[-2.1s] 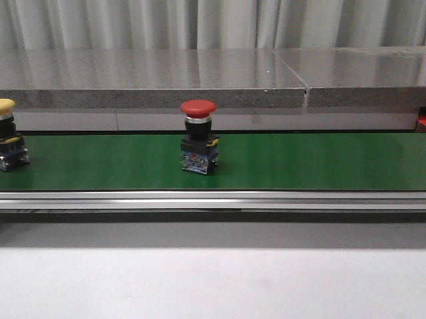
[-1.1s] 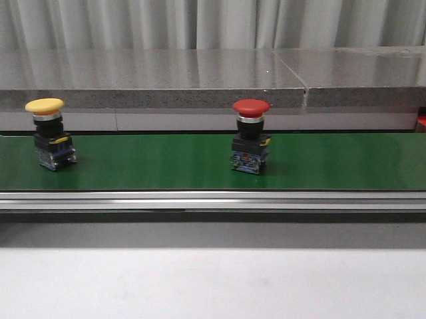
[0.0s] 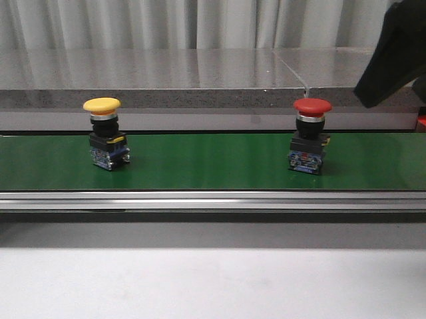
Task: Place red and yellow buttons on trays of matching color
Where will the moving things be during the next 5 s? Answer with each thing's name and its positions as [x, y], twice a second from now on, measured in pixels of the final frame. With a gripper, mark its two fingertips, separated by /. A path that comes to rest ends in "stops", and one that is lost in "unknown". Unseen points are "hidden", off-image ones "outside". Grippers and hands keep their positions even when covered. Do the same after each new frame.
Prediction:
red push button: [310, 136] [337, 136] hidden hidden hidden hidden hidden hidden hidden hidden hidden
yellow push button: [106, 134] [131, 134] [157, 133] [182, 133] [209, 133] [235, 133] [261, 133] [285, 132] [310, 132] [337, 132] [363, 132]
robot's right gripper: [369, 94]/[413, 95] [324, 119]/[363, 117] [338, 96]/[358, 97] outside outside outside outside outside outside outside [382, 99]/[414, 101]

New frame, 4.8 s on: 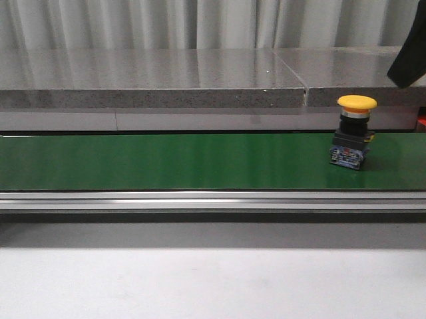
yellow push button: [353, 132] [378, 132] [410, 104] hidden hidden hidden hidden hidden hidden hidden hidden
robot's right gripper: [401, 76]/outside [367, 121]/[398, 121] [378, 108]/[397, 109] outside outside outside outside outside outside outside outside

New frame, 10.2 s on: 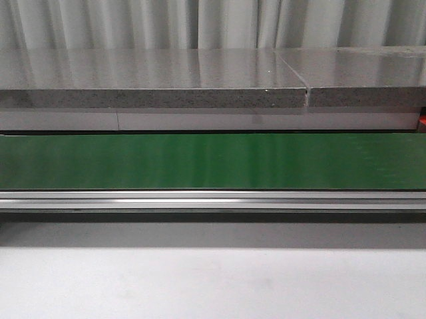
red push button: hidden hidden hidden [1, 140] [12, 135] [29, 132] [52, 132] [77, 131] [103, 131] [130, 131] [156, 131]

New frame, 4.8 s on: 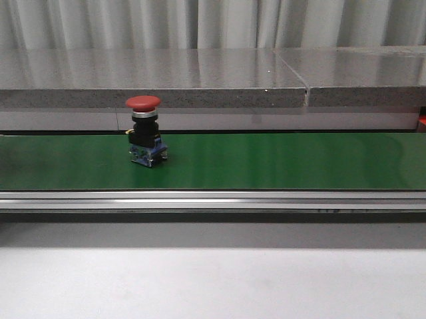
red push button: [146, 131] [171, 131] [195, 130] [220, 130] [245, 130] [270, 130] [295, 130] [321, 130] [348, 130] [374, 130] [402, 110]
yellow push button: hidden hidden hidden hidden [2, 142] [13, 134] [36, 134] [60, 134] [85, 133] [111, 133] [137, 133]
robot's right gripper: outside outside outside outside outside outside outside outside outside [374, 102]/[419, 103] [371, 121]/[394, 122]

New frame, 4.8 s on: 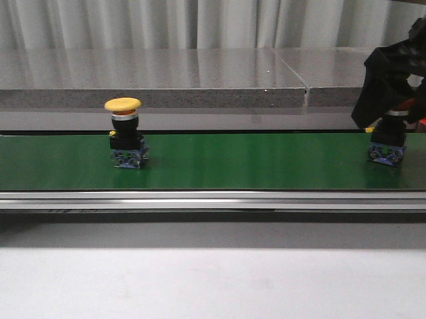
red push button: [390, 130] [419, 81] hidden hidden hidden hidden hidden hidden hidden hidden hidden
yellow push button: [126, 133] [153, 133] [178, 133] [204, 132] [229, 132] [254, 132] [277, 132] [302, 132] [329, 132] [358, 132] [386, 132]
robot's right gripper: [362, 119]/[400, 119] [405, 74]/outside outside outside outside outside outside outside outside [394, 92]/outside [368, 119]/[403, 120]

